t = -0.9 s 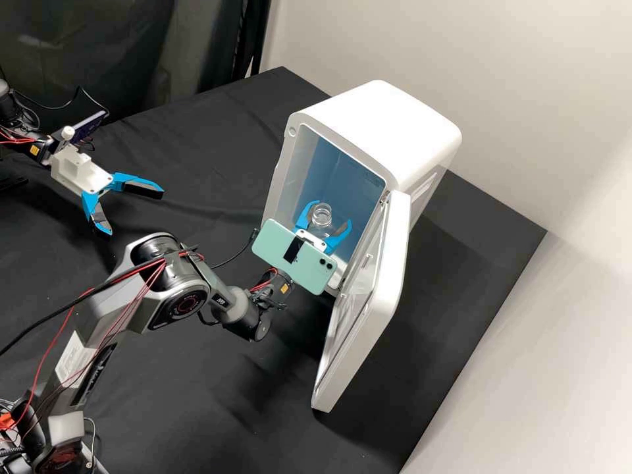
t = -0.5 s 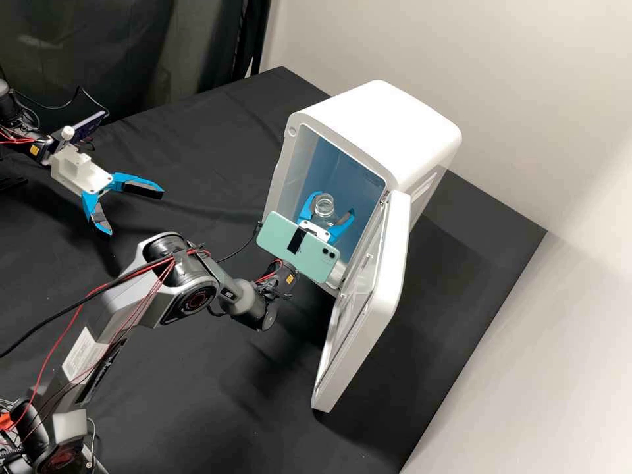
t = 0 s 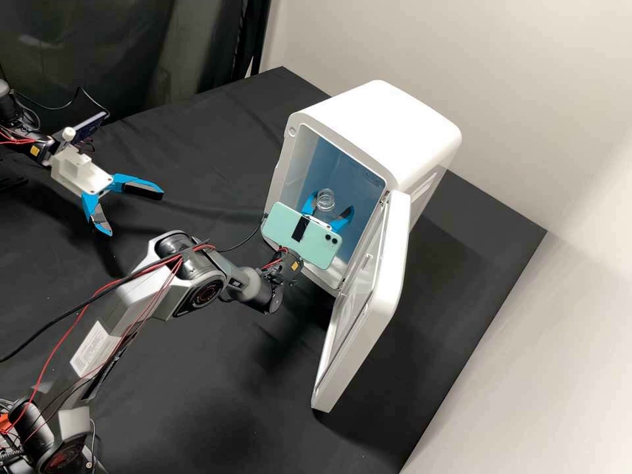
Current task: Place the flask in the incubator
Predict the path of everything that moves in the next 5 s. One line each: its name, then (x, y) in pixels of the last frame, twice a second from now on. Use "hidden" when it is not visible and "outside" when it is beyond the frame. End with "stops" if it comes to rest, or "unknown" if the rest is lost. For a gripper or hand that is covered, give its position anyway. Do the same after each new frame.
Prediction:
clear glass flask: (323, 210) (335, 215) (346, 213) (346, 208) (341, 208) (338, 210) (340, 211) stops
robot's right gripper: (337, 223) (353, 230) (364, 220) (351, 228) (350, 227) (349, 228) (347, 232) (349, 232) stops

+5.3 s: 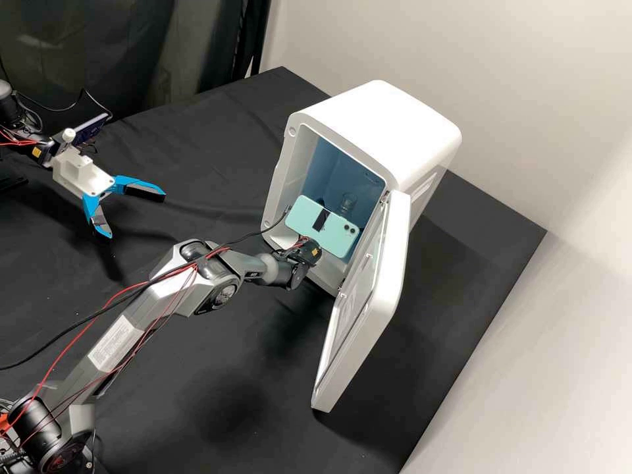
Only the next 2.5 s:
robot's right gripper: (350, 233) (348, 239) (346, 237) (346, 237) (344, 239) (333, 234)

